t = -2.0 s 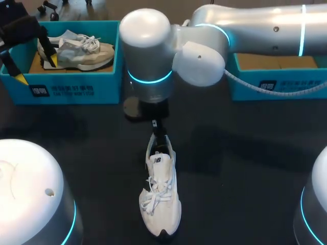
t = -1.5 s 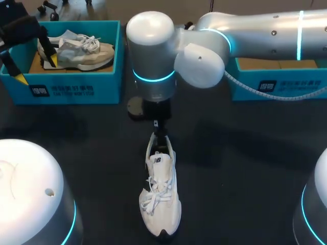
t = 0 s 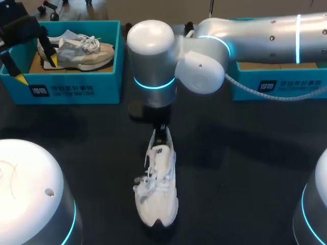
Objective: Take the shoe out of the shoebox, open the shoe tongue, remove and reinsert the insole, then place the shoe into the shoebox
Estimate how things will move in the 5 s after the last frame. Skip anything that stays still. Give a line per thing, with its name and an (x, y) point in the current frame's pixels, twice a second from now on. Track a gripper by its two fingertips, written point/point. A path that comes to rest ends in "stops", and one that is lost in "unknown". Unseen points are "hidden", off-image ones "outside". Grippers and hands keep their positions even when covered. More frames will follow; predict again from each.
white sneaker: (158, 182) (172, 162) (185, 142) (226, 88) (261, 54) (283, 38) (305, 22) (302, 18) (292, 16) (282, 14) (284, 18)
robot's right gripper: (163, 139)/(163, 136) (176, 102)/(176, 99) (186, 94)/(186, 91) (222, 42)/(222, 39) (250, 13)/(249, 10) outside outside outside outside outside outside

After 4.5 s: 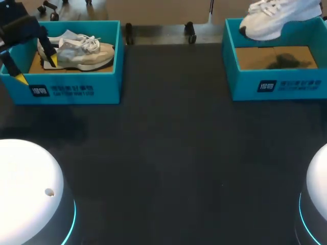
white sneaker: (282, 14) (284, 18) (286, 21) (283, 26) (286, 34) (284, 40) (283, 47) (281, 53) (281, 59) (281, 64) (281, 67)
robot's right gripper: outside outside outside outside outside outside outside (322, 46)/(326, 46) (323, 56)/(326, 55) (320, 65)/(324, 64) (319, 71)/(323, 71)

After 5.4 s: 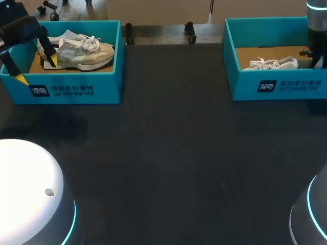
robot's left gripper: (53, 68)/(28, 84) (53, 68)/(28, 84) (53, 68)/(28, 84) (53, 68)/(28, 84) (53, 68)/(28, 84) (53, 68)/(28, 84) (53, 68)/(28, 84) (51, 67)/(25, 83) (34, 47)/(8, 60) (30, 40)/(2, 47) (29, 35)/(2, 40)
robot's right gripper: (319, 74)/(322, 74) (318, 75)/(323, 75) (317, 73)/outside (310, 67)/outside (308, 62)/outside (310, 53)/outside (306, 58)/outside (304, 62)/outside stops

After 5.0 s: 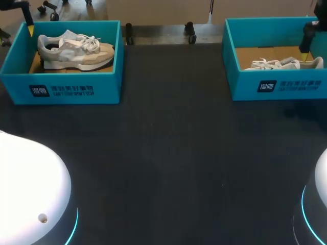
beige and white sneaker: (76, 52) (76, 52) (76, 52) (76, 52) (76, 52) (76, 52) (76, 52) (76, 52) (75, 50) (71, 41) (66, 28)
robot's left gripper: (29, 35)/(2, 40) (34, 30)/(10, 33) (37, 28)/(15, 30) (43, 35)/(21, 36) (51, 41)/(30, 41) (52, 47)/(31, 47) (54, 53)/(34, 53) (48, 56)/(38, 56) (45, 56)/(40, 56) (41, 46)/(36, 47) (32, 34)/(27, 34)

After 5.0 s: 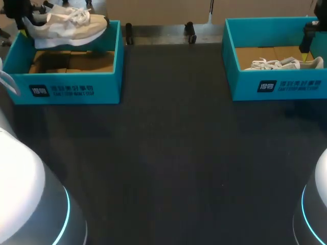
beige and white sneaker: (66, 28) (61, 18) (62, 22) (74, 47) (89, 70) (104, 94) (111, 105) (134, 143) (156, 165) (169, 170) (179, 174)
robot's left gripper: (32, 34)/(27, 34) (19, 17)/(14, 17) (21, 32)/(15, 32) (33, 60)/(27, 60) (43, 80)/(36, 80) (59, 101)/(52, 101) (63, 108)/(57, 108) (83, 140)/(77, 140) (104, 157)/(98, 157) (119, 161)/(113, 160) (133, 163)/(127, 162)

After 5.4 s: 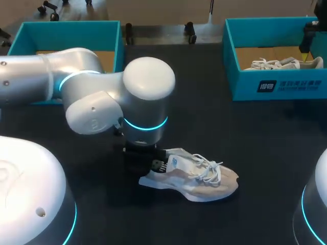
robot's left gripper: (140, 166)/(134, 165) (143, 169)/(137, 168) (152, 167)/(134, 166) (148, 155)/(118, 159) (123, 142)/(94, 154) (119, 139)/(92, 157) (117, 141)/(91, 161) (99, 134)/(80, 158) (93, 138)/(78, 161) (96, 141)/(82, 165) (104, 147)/(95, 171)

